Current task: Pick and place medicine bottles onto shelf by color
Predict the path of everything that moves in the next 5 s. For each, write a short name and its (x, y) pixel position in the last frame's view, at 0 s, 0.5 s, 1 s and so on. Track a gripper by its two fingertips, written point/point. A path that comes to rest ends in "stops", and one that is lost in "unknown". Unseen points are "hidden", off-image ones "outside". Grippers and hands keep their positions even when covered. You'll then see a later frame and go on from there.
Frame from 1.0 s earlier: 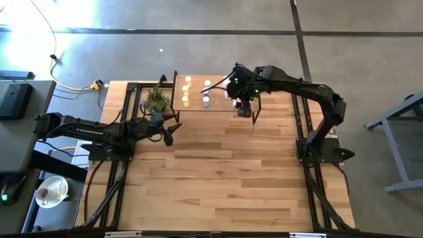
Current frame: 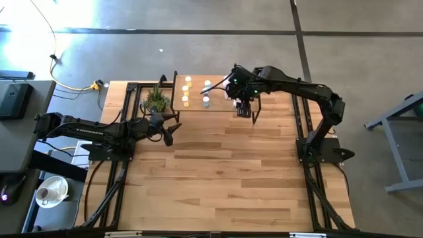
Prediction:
pale pink medicine bottle: (237, 103) (234, 103) (231, 102) (229, 102) stops
robot's left gripper: (177, 115)/(182, 123) (177, 115)/(182, 123) (177, 115)/(182, 123) (177, 115)/(182, 123) (177, 115)/(182, 123) (177, 115)/(182, 123) (177, 116)/(182, 124) (177, 116)/(181, 124) (179, 118)/(182, 127) (173, 118)/(176, 126) (170, 122)/(173, 130)
robot's right gripper: (237, 107)/(238, 98) (237, 106)/(238, 98) (232, 103)/(233, 97) (229, 107)/(230, 102) (230, 103)/(231, 98) (228, 103)/(229, 96) (227, 104)/(229, 96) (227, 101)/(228, 94) (229, 100)/(230, 92) (240, 118)/(240, 110) (252, 135)/(253, 127)

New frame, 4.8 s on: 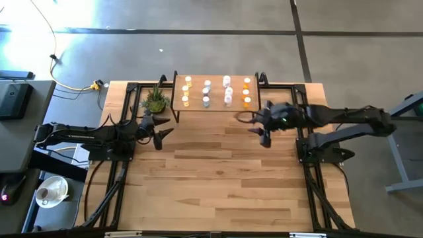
robot's right gripper: (247, 128)/(248, 121) (261, 136)/(262, 129) (269, 138)/(269, 130) (266, 142)/(266, 134) stops

